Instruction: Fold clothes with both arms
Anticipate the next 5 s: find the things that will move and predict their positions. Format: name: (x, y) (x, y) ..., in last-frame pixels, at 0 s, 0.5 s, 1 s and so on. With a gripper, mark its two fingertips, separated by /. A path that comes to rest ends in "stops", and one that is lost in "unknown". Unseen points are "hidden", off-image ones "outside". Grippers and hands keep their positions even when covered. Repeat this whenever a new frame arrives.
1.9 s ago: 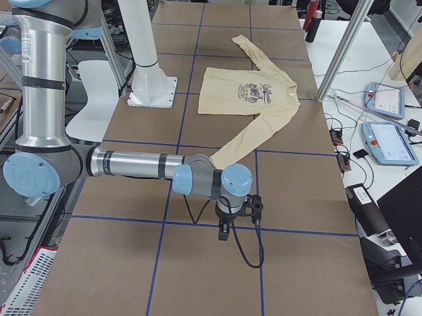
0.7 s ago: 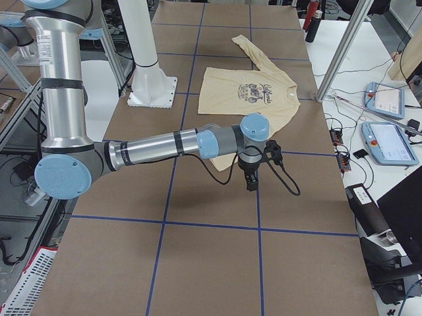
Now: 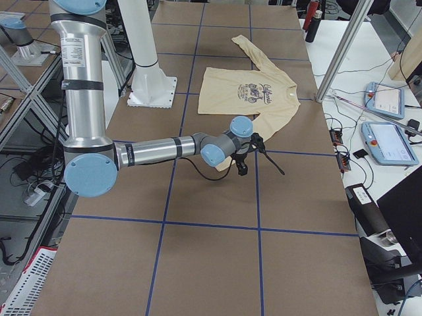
yellow long-sleeved shirt: (253, 98) (253, 98) (253, 98) (253, 98) (253, 98) (253, 98) (253, 97) (253, 97) (253, 95) (253, 91) (253, 88)
robot's right gripper: (234, 157)/(241, 173) (225, 155)/(231, 171) (220, 159)/(226, 174) (218, 160)/(223, 173) (219, 164)/(221, 169) (219, 165)/(219, 166) (216, 165)/(216, 165) (219, 146)/(219, 146) (234, 106)/(234, 106) (251, 51)/(251, 51) (269, 36)/(269, 36)

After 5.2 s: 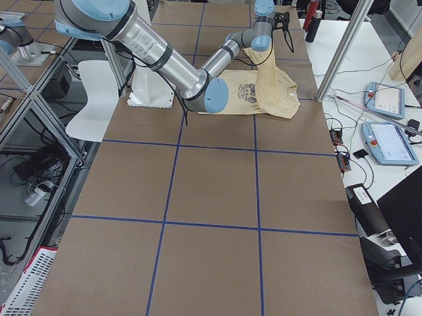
robot's left gripper: outside outside outside outside outside outside/(255, 1) (246, 15)/(248, 19) (241, 26)/(244, 32) (241, 29)/(242, 34) (240, 30)/(241, 36) (240, 32)/(241, 37)
robot's right gripper: (270, 40)/(270, 40) (266, 49)/(266, 49) (266, 48)/(265, 49) (268, 41)/(268, 46) (269, 39)/(267, 53) (263, 55)/(260, 68) (251, 77)/(250, 90) (243, 89)/(244, 101) (240, 92)/(243, 104) stops

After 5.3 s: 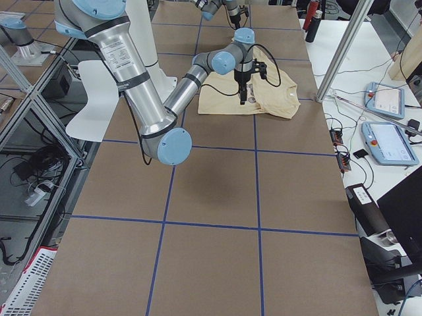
robot's left gripper: (239, 33)/(240, 38) (239, 33)/(240, 38) (239, 34)/(240, 38) (240, 36)/(240, 38) (241, 37)/(241, 37) (239, 38)/(239, 38) (251, 31)/(251, 31) (260, 27)/(260, 27) (260, 34)/(260, 34) (257, 62)/(257, 62) (253, 79)/(253, 79)
robot's right gripper: (240, 92)/(242, 104) (240, 91)/(242, 104) (240, 91)/(242, 103) (240, 91)/(242, 103) (240, 91)/(242, 104) (237, 96)/(239, 109) (231, 106)/(233, 118) (228, 113)/(231, 125) stops

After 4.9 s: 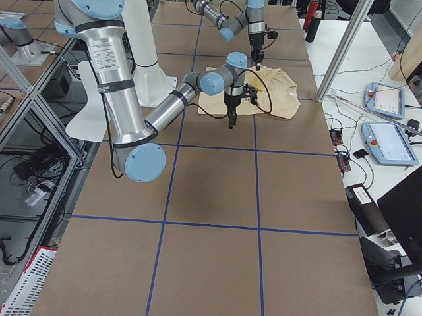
robot's left gripper: (256, 75)/(256, 75) (245, 87)/(245, 87) (241, 90)/(241, 90) (240, 89)/(243, 90) (238, 82)/(242, 84) (230, 65)/(233, 67) (226, 54)/(229, 56) stops
robot's right gripper: (229, 115)/(231, 128) (230, 115)/(232, 128) (230, 115)/(232, 128) (230, 113)/(232, 126) (229, 105)/(230, 119) (218, 95)/(217, 109) (201, 98)/(200, 110) (201, 101)/(200, 113) (202, 103)/(201, 115) stops

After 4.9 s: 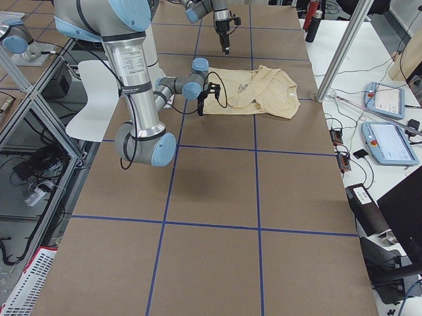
robot's left gripper: (225, 52)/(227, 55) (225, 52)/(227, 54) (225, 52)/(227, 54) (224, 51)/(227, 54) (224, 51)/(227, 54) (224, 52)/(227, 54) (215, 58)/(218, 62) (208, 64)/(210, 71) stops
robot's right gripper: (201, 105)/(201, 115) (200, 106)/(199, 116) (199, 107)/(198, 117) (198, 110)/(198, 116) (198, 110)/(198, 111) (200, 109)/(200, 109) (205, 104)/(205, 104) (208, 101)/(208, 101) stops

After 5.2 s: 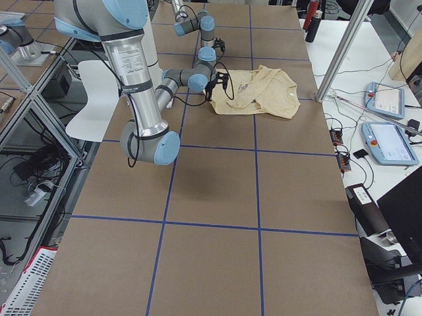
yellow long-sleeved shirt: (254, 92) (254, 92) (253, 91) (252, 91) (248, 91) (243, 90) (246, 89) (251, 88) (256, 88) stops
robot's left gripper: (209, 66)/(210, 73) (209, 68)/(210, 72) (209, 68)/(209, 68) (208, 67)/(208, 68) (203, 67)/(203, 68) (193, 60)/(193, 60) (202, 57)/(202, 57) (235, 40)/(235, 40) (251, 45)/(251, 45) (256, 52)/(256, 53) (262, 61)/(262, 61)
robot's right gripper: (210, 101)/(210, 101) (210, 101)/(210, 101) (211, 101)/(211, 101) (210, 101)/(210, 101) (198, 104)/(198, 104) (188, 102)/(188, 102) (206, 95)/(206, 95) (232, 90)/(232, 90) (256, 90)/(256, 91) (271, 98)/(271, 98) (271, 105)/(270, 105)

